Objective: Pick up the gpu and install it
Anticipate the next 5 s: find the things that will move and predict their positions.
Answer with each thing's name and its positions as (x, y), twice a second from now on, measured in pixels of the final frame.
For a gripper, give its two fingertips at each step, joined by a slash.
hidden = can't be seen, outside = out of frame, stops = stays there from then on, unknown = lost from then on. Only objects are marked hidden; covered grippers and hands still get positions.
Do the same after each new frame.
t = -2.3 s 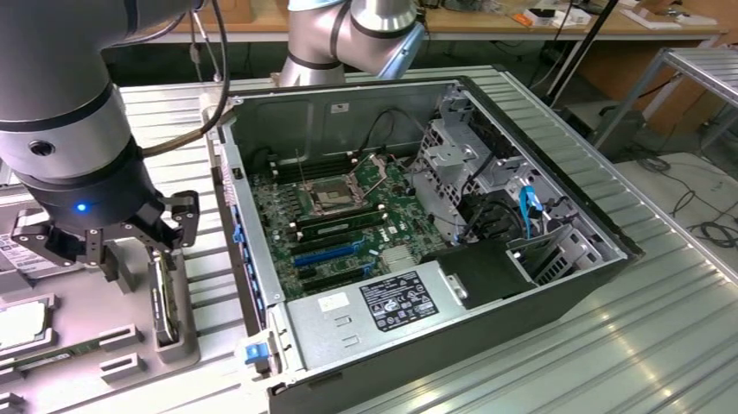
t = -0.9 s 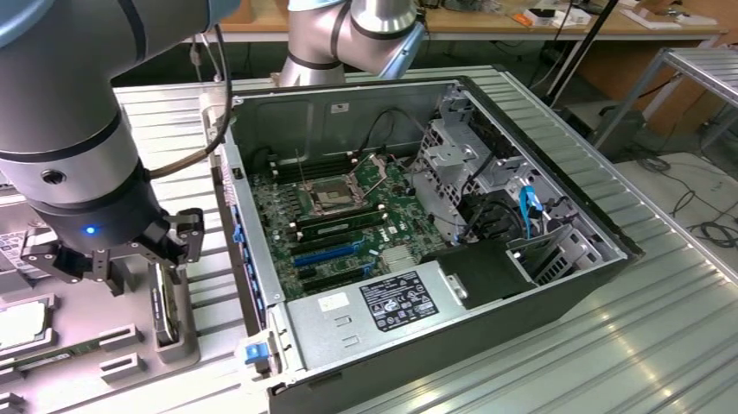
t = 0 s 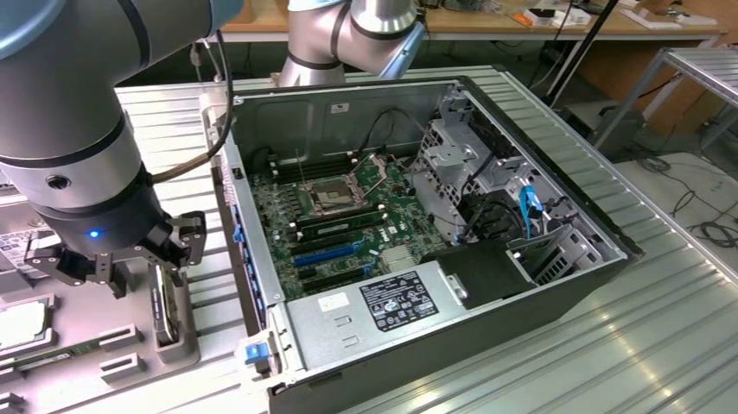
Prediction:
gripper: (176, 281)/(124, 291) (178, 280)/(126, 290) (179, 280)/(127, 290) (180, 283)/(129, 293) (181, 287)/(131, 297) (182, 287)/(132, 300) (182, 287)/(132, 301) (182, 289)/(132, 302) (182, 289)/(133, 302) (173, 292)/(144, 300) (172, 293)/(146, 300)

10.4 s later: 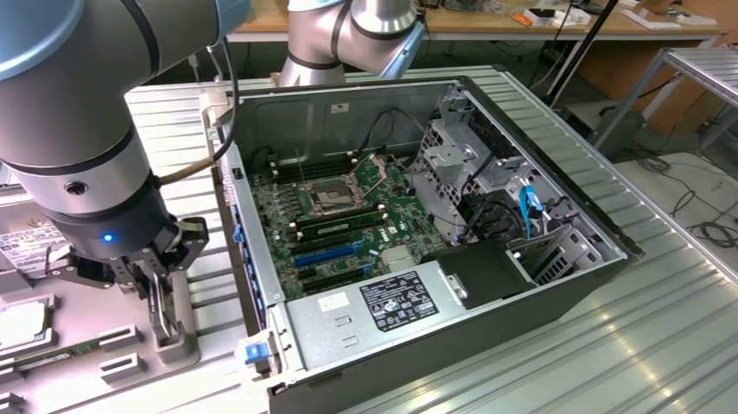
graphics card: (160, 291) (159, 289) (158, 287) (156, 284) (155, 282) (153, 280) (152, 278) (151, 278) (151, 275) (149, 273) (147, 269)
gripper: (165, 287)/(148, 291) (164, 283)/(146, 288) (162, 280)/(145, 285) (161, 278)/(143, 282) (160, 275)/(141, 279) (158, 272)/(140, 276) (157, 270)/(139, 274) (157, 270)/(139, 274) (156, 267)/(137, 271) (154, 263)/(135, 268) (153, 259)/(133, 264)

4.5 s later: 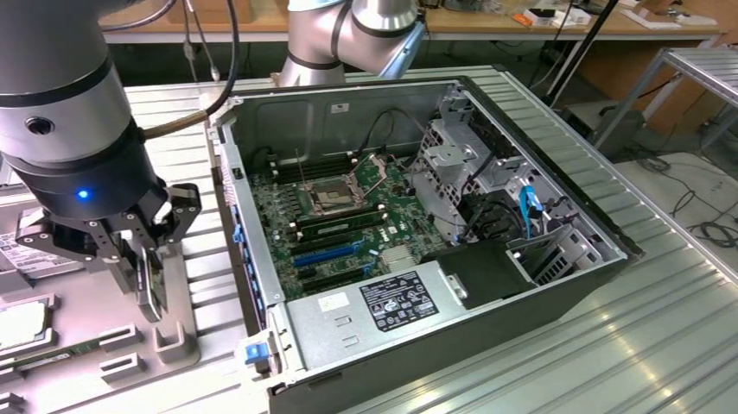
graphics card: (149, 273) (147, 269) (145, 266) (143, 262) (141, 259) (140, 257) (139, 255) (138, 253) (137, 249) (135, 245) (133, 239)
gripper: (154, 263)/(135, 268) (153, 259)/(133, 264) (150, 254)/(130, 258) (147, 247)/(127, 252) (146, 244)/(125, 249) (146, 244)/(125, 249) (144, 241)/(124, 246) (143, 238)/(122, 242) (140, 232)/(118, 236) (138, 228)/(117, 233) (135, 221)/(112, 225)

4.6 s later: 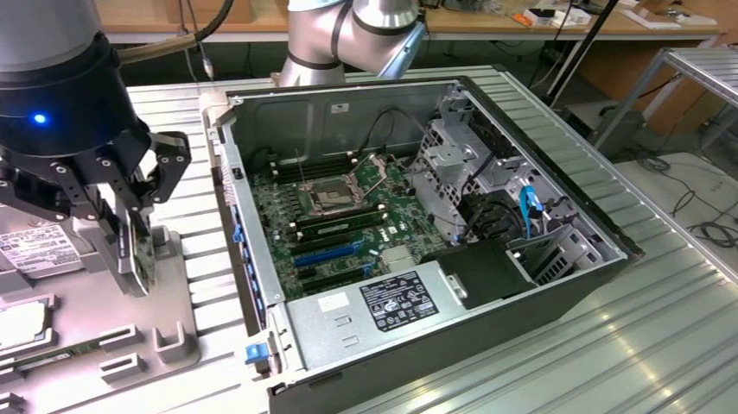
graphics card: (135, 244) (132, 238) (130, 232) (126, 226) (122, 219) (119, 212) (116, 206) (115, 205) (119, 204) (128, 202) (137, 200)
gripper: (138, 226)/(116, 231) (134, 219)/(112, 223) (132, 213)/(109, 218) (127, 204)/(104, 208) (124, 197)/(100, 201) (121, 191)/(96, 195) (119, 185)/(93, 190) (118, 184)/(93, 188) (121, 184)/(96, 188) (129, 182)/(105, 187) (140, 181)/(116, 185)

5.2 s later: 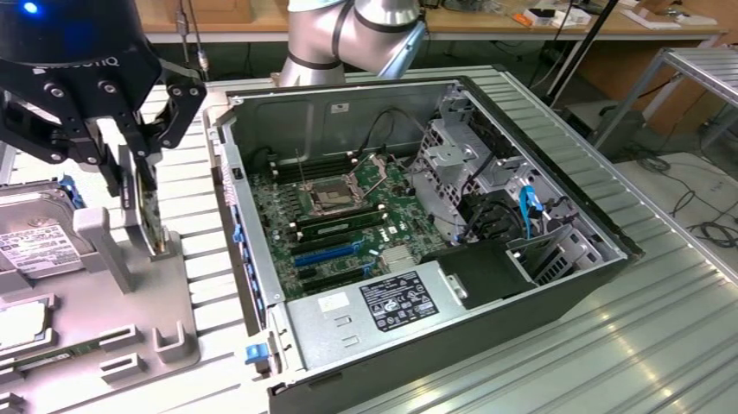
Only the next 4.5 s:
graphics card: (141, 199) (149, 197) (157, 195) (164, 193) (171, 191) (178, 189) (185, 187) (193, 186) (200, 184) (206, 183)
gripper: (144, 180)/(120, 184) (152, 179)/(128, 183) (161, 178)/(137, 182) (167, 177)/(144, 181) (175, 176)/(152, 179) (185, 175)/(162, 178) (193, 173)/(170, 177) (201, 172)/(180, 176) (208, 171)/(186, 175) (214, 170)/(192, 174)

